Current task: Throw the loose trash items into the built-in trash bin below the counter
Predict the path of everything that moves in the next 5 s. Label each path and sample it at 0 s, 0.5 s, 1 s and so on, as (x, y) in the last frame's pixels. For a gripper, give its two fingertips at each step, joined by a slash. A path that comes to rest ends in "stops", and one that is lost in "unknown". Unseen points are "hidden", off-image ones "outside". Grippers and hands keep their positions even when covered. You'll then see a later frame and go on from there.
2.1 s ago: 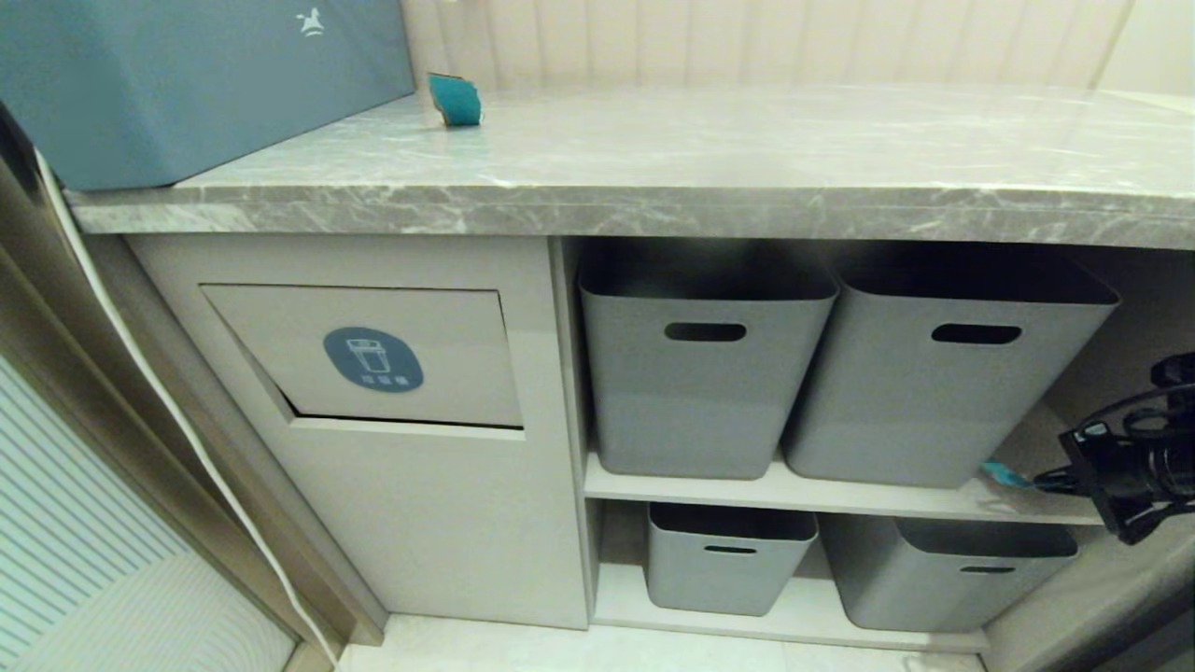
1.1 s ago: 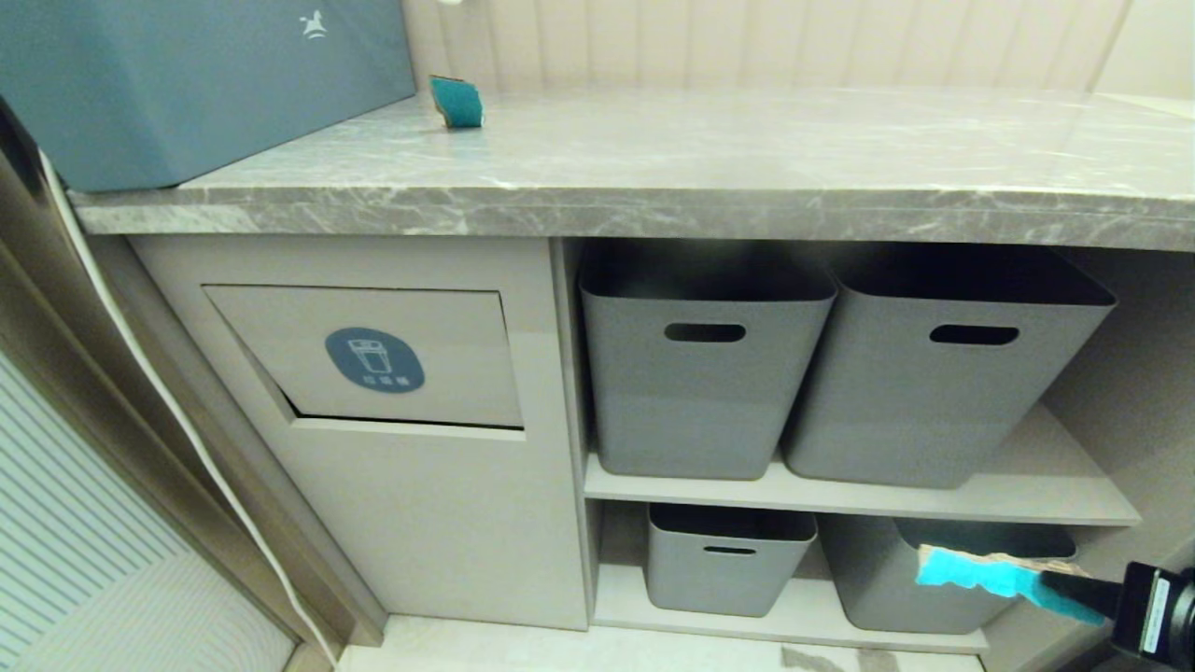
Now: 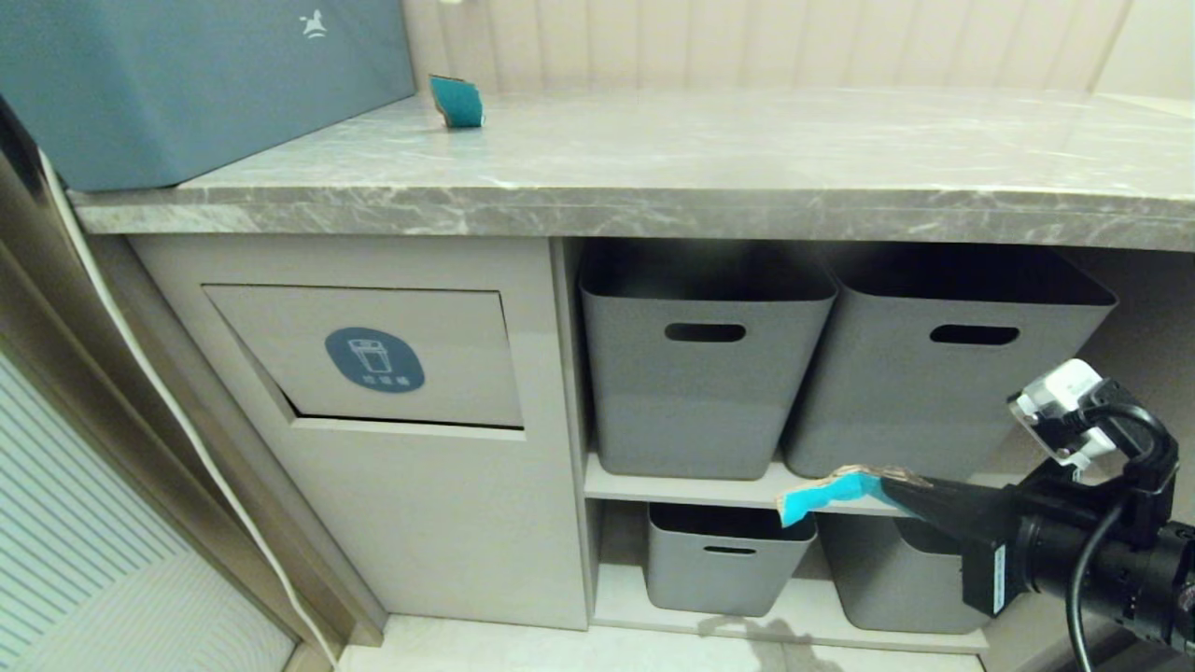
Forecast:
long teal cardboard strip: (851, 491) (837, 464) (791, 430) (717, 436) (672, 455) (649, 473) (629, 473) (627, 475) (631, 472) (630, 465) (606, 447)
robot's left gripper: outside outside (298, 534)/(296, 534) (477, 474)/(483, 476) (545, 451)/(583, 458) (576, 461)/(631, 474) (590, 472)/(657, 491) (591, 464)/(653, 482) (631, 479)/(634, 480) (628, 477)/(631, 478) (600, 455)/(603, 456)
robot's right gripper: (876, 483)/(878, 481) (872, 467)/(875, 465) (818, 414)/(821, 412) (743, 428)/(746, 426) (697, 445)/(700, 443) (672, 465)/(675, 462) (647, 464)/(650, 462) (642, 468)/(645, 465) (651, 464)/(653, 461) (644, 479)/(679, 448) (716, 448)/(786, 408)

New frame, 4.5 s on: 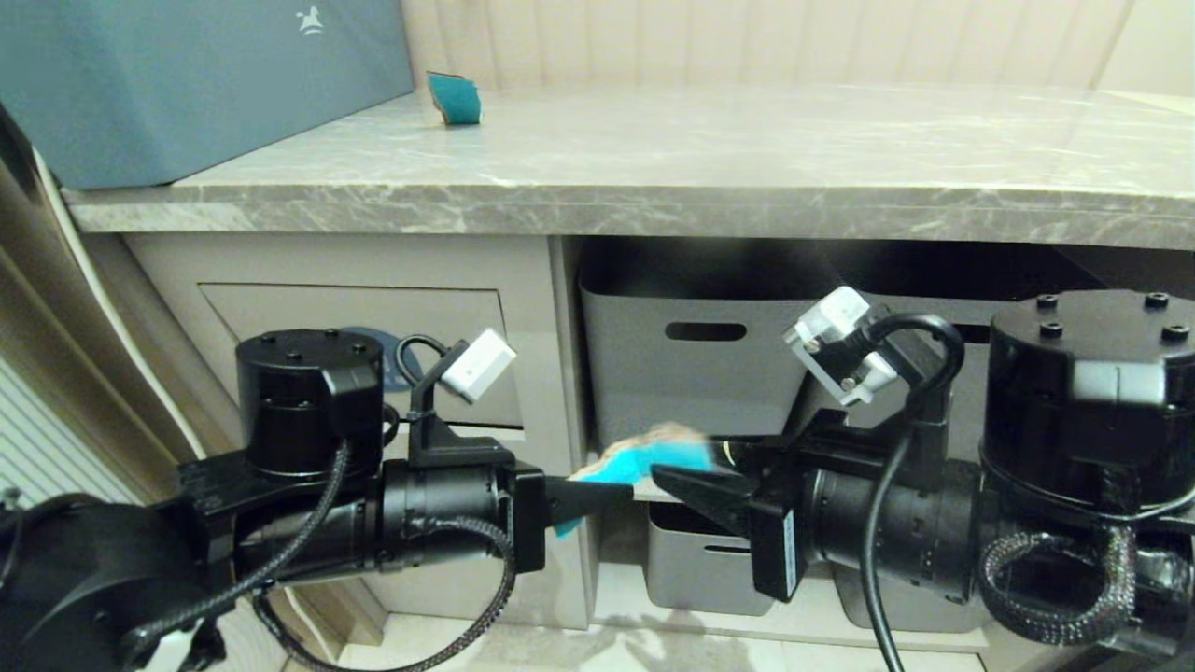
long teal cardboard strip: (631, 467) (608, 446) (576, 464) (555, 472) (503, 468) (383, 466) (306, 456) (285, 431) (301, 406) (369, 382) (418, 375)
robot's left gripper: (629, 477)/(631, 478) (603, 455)/(606, 456) (559, 495)/(561, 496) (558, 480)/(560, 480) (513, 494)/(515, 495) (376, 499)/(378, 500) (297, 461)/(299, 461) (258, 436)/(261, 435) (289, 430)/(291, 430) (374, 382)/(375, 382) (410, 375)/(412, 376)
robot's right gripper: (644, 476)/(676, 448) (705, 453)/(774, 411) (1000, 421)/(1004, 421) outside outside outside outside stops

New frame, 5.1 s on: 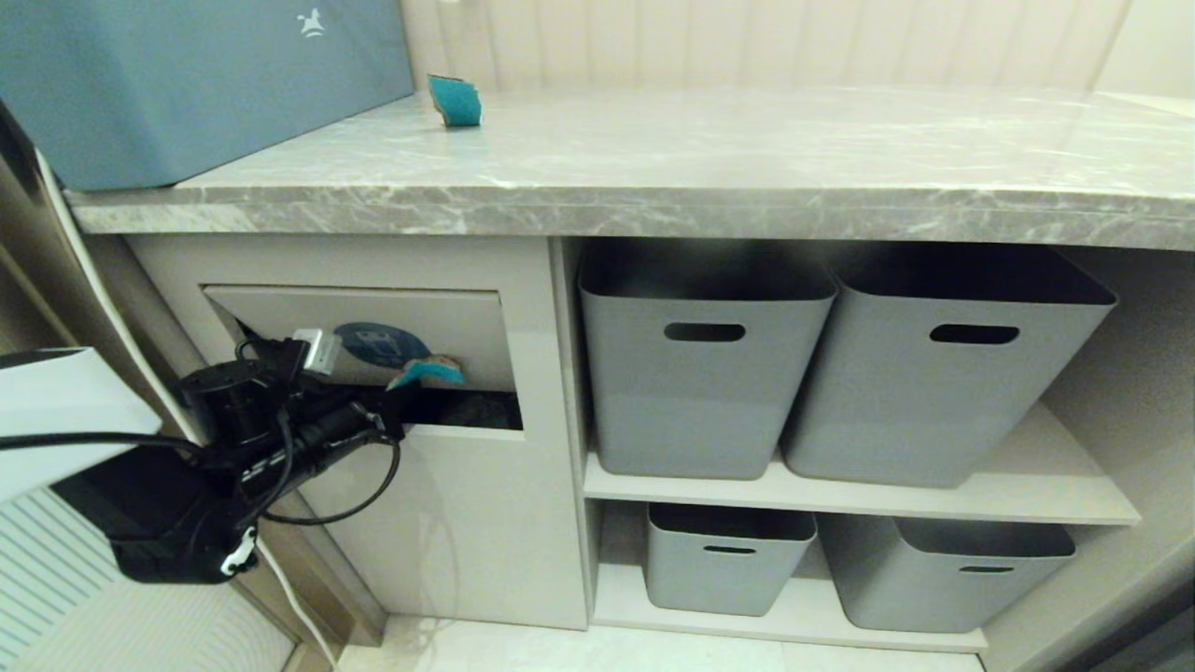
curled teal cardboard scrap: (456, 101) (456, 101) (456, 101) (456, 101) (456, 102) (457, 105) (458, 109) (466, 148) (478, 215) (488, 270) (499, 318)
trash bin flap with blue label: (375, 342) (375, 342) (375, 343) (369, 356) (372, 355) (372, 358) (372, 362) (383, 387) (402, 431) (419, 469) (433, 501)
robot's left gripper: (413, 376)/(416, 377) (399, 363)/(435, 365) (383, 369)/(435, 368) (330, 365)/(355, 363) (116, 465)/(119, 465) outside outside stops

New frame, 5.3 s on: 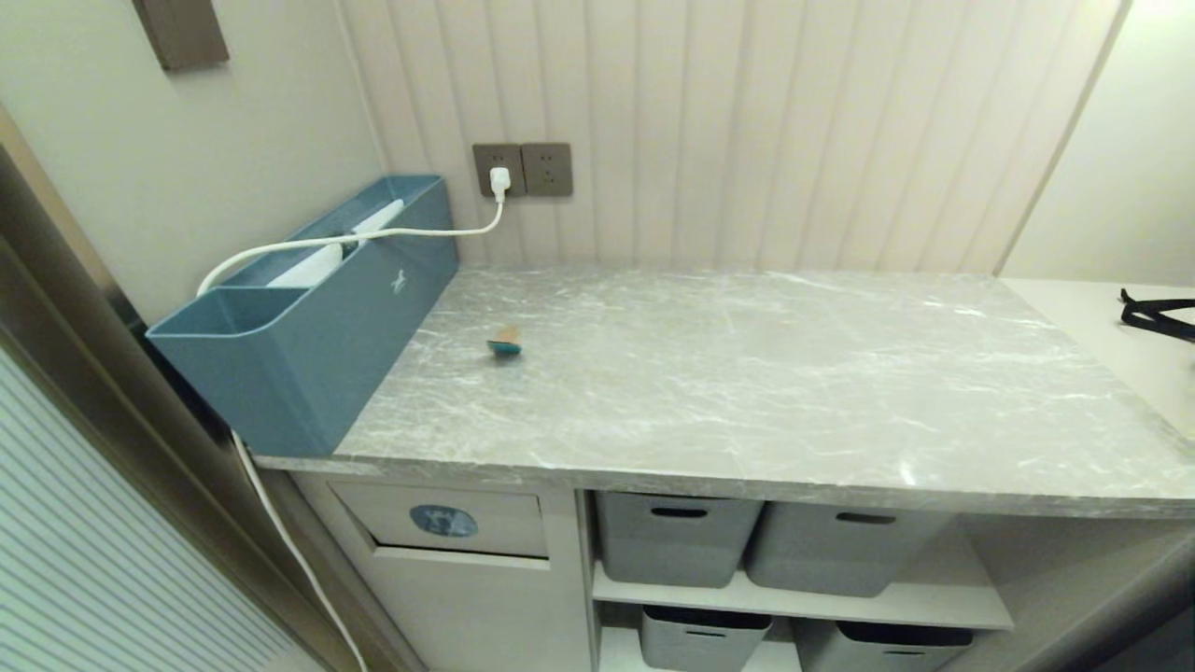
robot's left gripper: outside outside (94, 651)/(97, 652) (279, 436)/(311, 439) (409, 349)/(470, 355) (454, 318)/(517, 342) (454, 315)/(506, 355) (482, 325)/(536, 359) (489, 337)/(545, 364) (488, 347)/(546, 367) (489, 351)/(548, 370)

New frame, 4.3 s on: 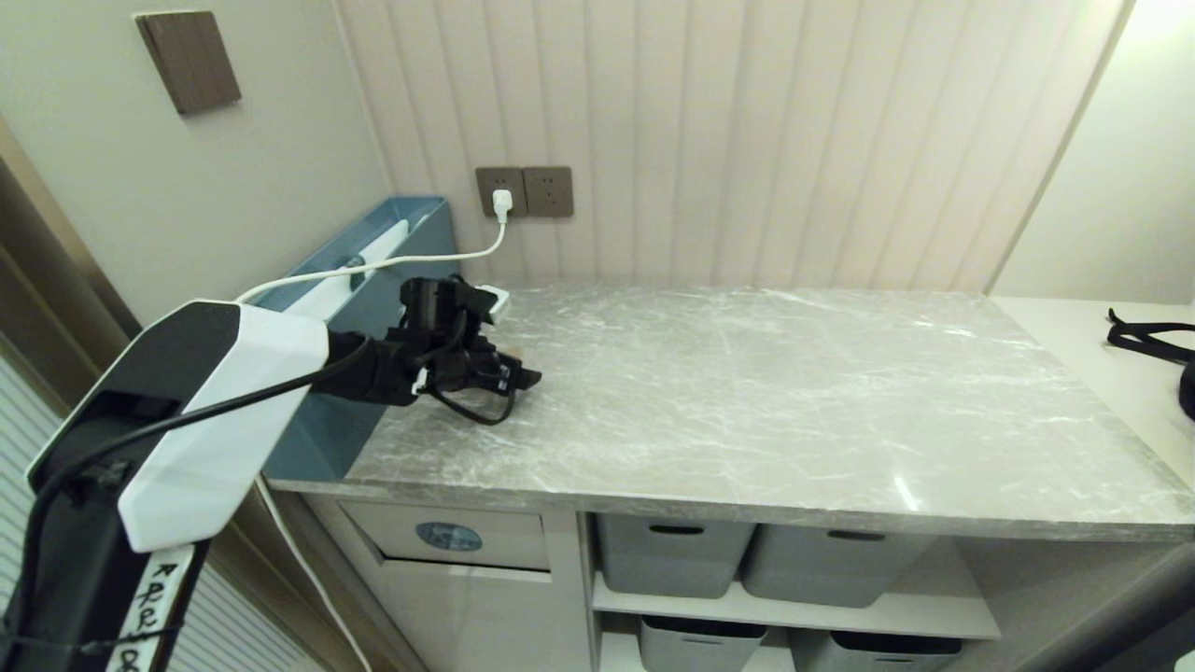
curled teal cardboard scrap: (510, 364) (510, 364) (510, 364) (507, 359) (500, 354) (506, 334) (367, 297) (227, 271) (181, 278) (161, 286) (163, 354)
robot's left gripper: (488, 343)/(545, 367) (492, 347)/(550, 367) (491, 349)/(547, 365) (514, 351)/(516, 352) (514, 350)/(516, 351) (535, 338)/(538, 338) (396, 274)/(399, 274) (243, 228)/(247, 228) (218, 260)/(222, 260) (195, 258)/(199, 257) (196, 330)/(200, 330)

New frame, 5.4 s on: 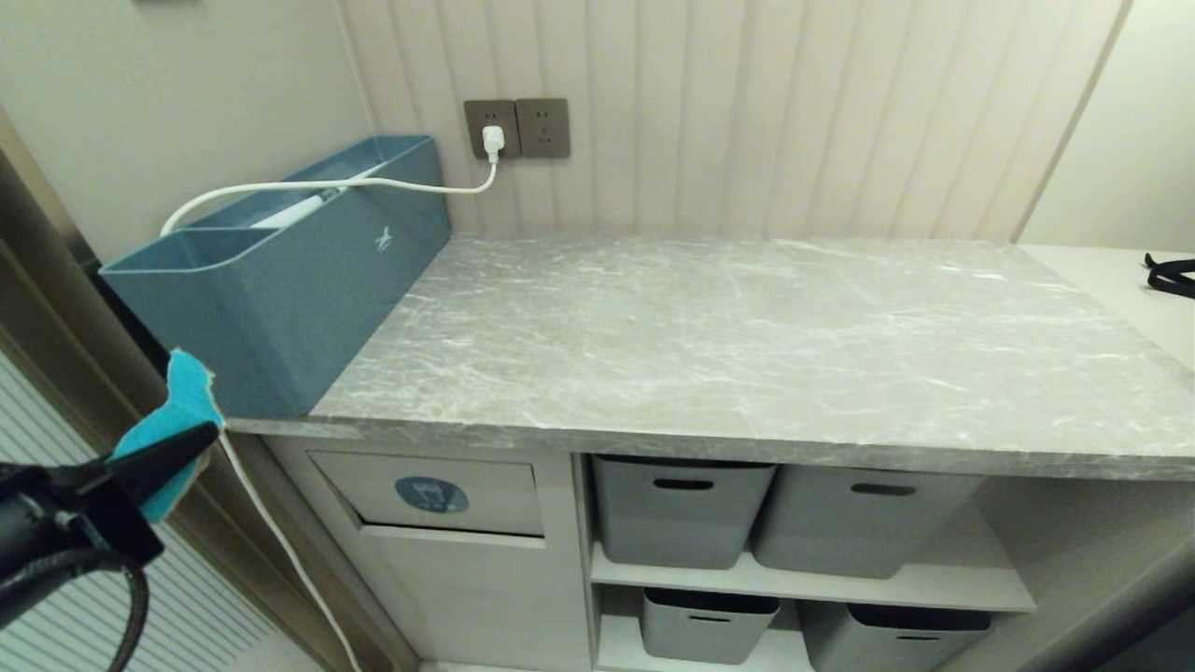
curled teal cardboard scrap: (170, 437) (222, 496) (259, 554) (294, 522) (342, 483) (424, 408) (439, 398) (437, 393) (448, 366) hidden hidden
trash bin flap with blue label: (428, 493) (414, 458) (395, 418) (375, 369) (370, 357) (370, 357) (371, 352) (373, 348) (362, 293) (364, 300) (373, 332)
robot's left gripper: (200, 412)/(204, 412) (251, 469)/(254, 469) (285, 540)/(289, 540) (318, 502)/(322, 502) (361, 473)/(364, 472) (442, 398)/(444, 398) (468, 391)/(470, 391) (452, 395)/(454, 395) (461, 360)/(466, 360) (440, 358)/(483, 357) (424, 384)/(484, 385)

